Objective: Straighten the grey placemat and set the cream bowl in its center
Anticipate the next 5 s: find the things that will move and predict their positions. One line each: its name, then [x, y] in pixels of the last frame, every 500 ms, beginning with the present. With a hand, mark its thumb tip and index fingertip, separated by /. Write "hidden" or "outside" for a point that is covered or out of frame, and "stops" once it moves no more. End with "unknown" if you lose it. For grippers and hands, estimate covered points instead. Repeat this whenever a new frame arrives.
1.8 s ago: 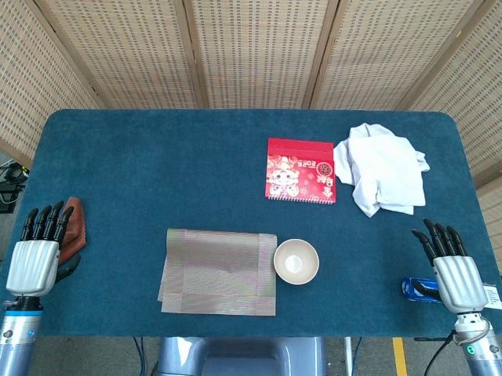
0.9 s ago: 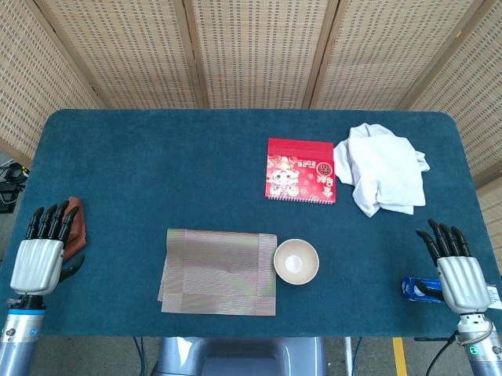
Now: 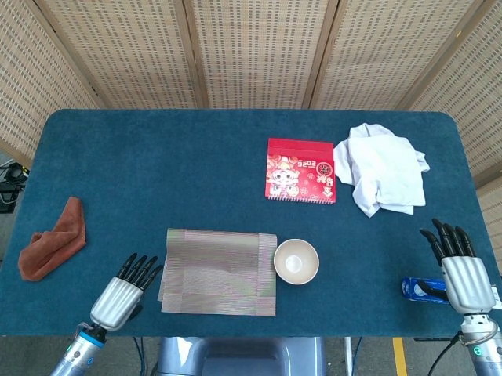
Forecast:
grey woven placemat: [220, 272] [220, 272] [221, 271] [221, 272] [220, 271] [218, 270] [213, 261] [213, 247] [219, 239] [224, 233] [224, 233]
left robot hand: [141, 306]/[162, 266] [157, 308]/[171, 284] [164, 307]/[180, 287] [166, 303]/[178, 289] [166, 290]/[174, 277] [167, 265]/[172, 255] [178, 203]/[182, 193] [187, 171]/[191, 162] [184, 171]/[191, 143] [172, 180]/[180, 135] [133, 218]/[135, 171]
right robot hand: [418, 281]/[420, 230] [419, 281]/[422, 230] [420, 281]/[423, 229] [419, 281]/[423, 229] [419, 281]/[423, 229] [420, 281]/[425, 229] [427, 275]/[434, 223] [433, 270]/[441, 219] [434, 269]/[442, 218] [431, 271]/[437, 220] [417, 280]/[417, 228]

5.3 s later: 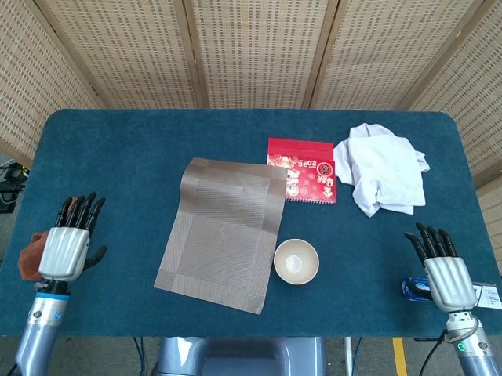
cream bowl: [296, 262] [296, 261] [293, 261] [286, 260] [294, 261] [295, 262] [292, 253] [297, 236] [308, 201] [319, 184] [328, 183]
left robot hand: [105, 247]/[104, 198] [91, 257]/[86, 208] [86, 255]/[77, 205] [86, 253]/[76, 204] [87, 254]/[78, 204] [86, 252]/[76, 202] [88, 251]/[78, 201] [89, 249]/[80, 199] stops
right robot hand: [408, 284]/[406, 233] [365, 294]/[357, 251] [328, 301]/[316, 267] [320, 293]/[307, 262] [317, 296]/[306, 264] [303, 295]/[295, 270] [302, 279]/[298, 267] [310, 258]/[307, 250] [317, 222]/[315, 214] [324, 203]/[322, 191] [330, 203]/[328, 183]

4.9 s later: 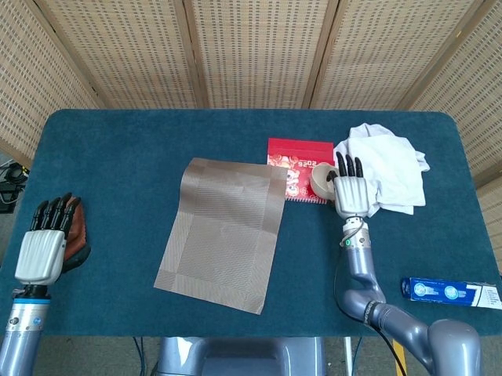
left robot hand: [89, 246]/[80, 197] [84, 248]/[71, 198] [76, 252]/[64, 200] [72, 252]/[58, 200] [69, 254]/[54, 201] [68, 254]/[53, 202] [67, 253]/[53, 201] [67, 252]/[52, 201] [67, 252]/[52, 201] [66, 251]/[50, 199] [65, 251]/[48, 198]
right robot hand: [330, 199]/[328, 180] [330, 233]/[328, 203] [302, 278]/[294, 243] [290, 296]/[283, 260] [284, 304]/[278, 268] [280, 309]/[274, 273] [274, 309]/[270, 274] [266, 307]/[264, 273] [263, 305]/[261, 270] [263, 301]/[260, 271] [264, 299]/[264, 281]

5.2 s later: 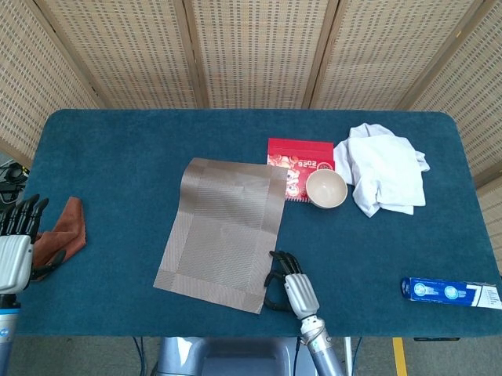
grey woven placemat: [224, 233] [224, 233] [224, 233] [224, 233] [227, 232] [239, 230] [262, 230] [286, 232] [298, 235] [302, 238] [302, 238]
cream bowl: [326, 189] [326, 189] [326, 189] [326, 189] [326, 189] [326, 189] [326, 189] [339, 184] [343, 181] stops
left robot hand: [64, 251]/[48, 198] [64, 251]/[48, 198] [64, 250]/[47, 198] [63, 249]/[46, 198] [63, 249]/[46, 198] [66, 250]/[50, 199] [69, 251]/[54, 201] [71, 252]/[57, 201] [73, 253]/[60, 202] [75, 253]/[64, 202] [102, 239]/[97, 189]
right robot hand: [264, 300]/[265, 285] [262, 304]/[261, 285] [263, 298]/[262, 288] [264, 297]/[264, 289] [270, 295]/[270, 287] [294, 280]/[294, 270] [329, 264]/[329, 253] [361, 249]/[362, 237] [376, 245]/[377, 230] [390, 238]/[401, 209] [410, 234]/[427, 201]

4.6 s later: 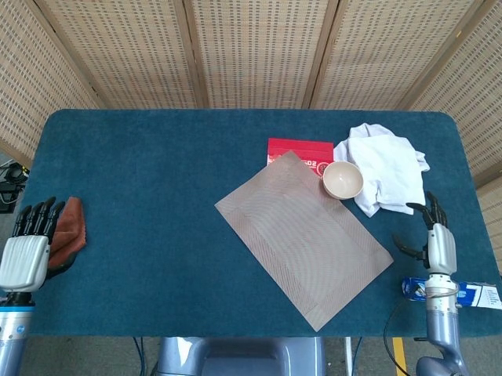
grey woven placemat: [302, 238] [302, 238] [302, 238] [302, 238] [302, 238] [302, 238] [302, 238] [302, 238] [303, 241] [295, 240] [282, 240]
left robot hand: [76, 253]/[64, 202] [108, 236]/[106, 185] [148, 220]/[157, 171] [189, 209]/[208, 168] [217, 205]/[235, 172] [222, 206]/[239, 175] [230, 207]/[246, 179] [237, 206]/[251, 184] [239, 206]/[247, 192] [230, 204]/[238, 192] [213, 212]/[219, 200]
right robot hand: [393, 236]/[406, 204] [415, 233]/[432, 200] [432, 230]/[453, 196] [440, 228]/[462, 193] [444, 227]/[469, 193] [447, 227]/[472, 192] [450, 226]/[478, 191] [451, 226]/[480, 192] [449, 228]/[477, 193] [446, 229]/[473, 194] [436, 233]/[460, 197]

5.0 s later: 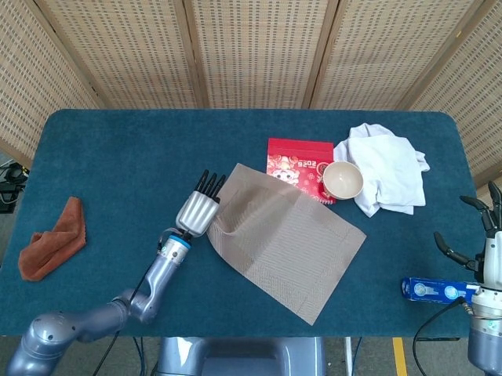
grey woven placemat: [282, 240] [270, 248] [263, 256] [257, 262] [251, 264] stops
left robot hand: [213, 212]/[219, 200] [196, 236]/[202, 224] [190, 262]/[197, 250] [187, 280]/[194, 269] [181, 286]/[198, 263] [165, 289]/[193, 253] [141, 282]/[163, 239] [118, 269]/[127, 219] [111, 259]/[116, 209] [110, 256]/[113, 206] [110, 256]/[113, 205]
right robot hand: [436, 233]/[460, 197] [428, 237]/[450, 202] [424, 240]/[446, 204] [421, 243]/[442, 207] [418, 245]/[438, 209] [414, 248]/[433, 211] [404, 250]/[420, 212] [388, 244]/[398, 206] [365, 206]/[366, 179] [357, 201]/[359, 175] [352, 199]/[352, 180]

